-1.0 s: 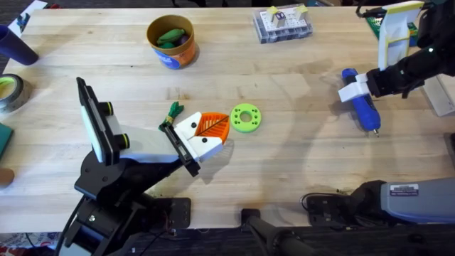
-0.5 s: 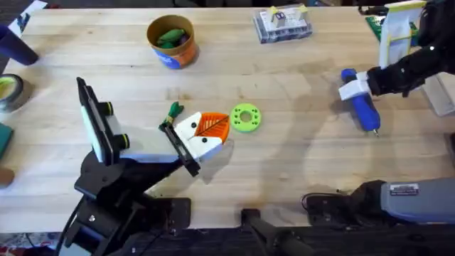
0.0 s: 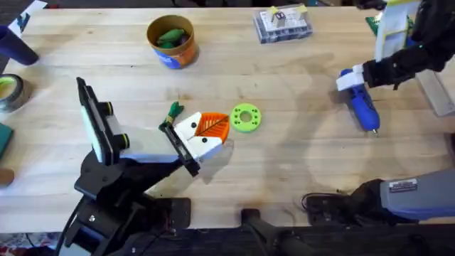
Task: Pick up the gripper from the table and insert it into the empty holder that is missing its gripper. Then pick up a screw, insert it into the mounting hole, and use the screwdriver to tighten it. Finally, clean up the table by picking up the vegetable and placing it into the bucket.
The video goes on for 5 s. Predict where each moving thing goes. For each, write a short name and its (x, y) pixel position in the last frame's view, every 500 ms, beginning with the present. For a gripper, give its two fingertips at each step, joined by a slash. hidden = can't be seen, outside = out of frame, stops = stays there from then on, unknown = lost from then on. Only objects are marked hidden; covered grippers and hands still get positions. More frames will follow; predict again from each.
blue electric screwdriver: (361, 101) (361, 101) (366, 95) (373, 80) (386, 51) (329, 38) (255, 28) (223, 37) (203, 47) (191, 55) (191, 56)
robot's right gripper: (341, 88)/(369, 82) (344, 88)/(358, 86) (351, 88)/(351, 88) (397, 32)/(397, 32) (417, 5)/(417, 5) (316, 7)/(316, 7) outside (193, 4)/(193, 4) (178, 8)/(178, 8) (175, 19)/(175, 19) (175, 20)/(175, 20)

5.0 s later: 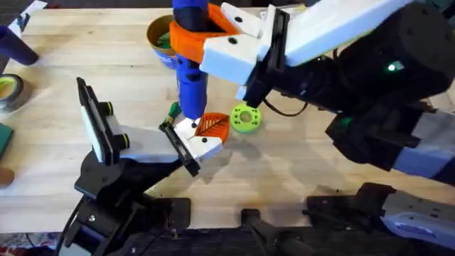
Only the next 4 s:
blue electric screwdriver: (191, 56) (192, 58) (193, 50) (194, 42) (204, 38) (248, 52) hidden hidden (263, 72)
robot's right gripper: (175, 20)/(175, 20) (176, 23)/(176, 23) (176, 23)/(176, 23) (176, 24)/(176, 24) outside (249, 31)/(249, 31) (269, 70)/(269, 69) (262, 82)/(265, 70) (256, 94)/(268, 61)

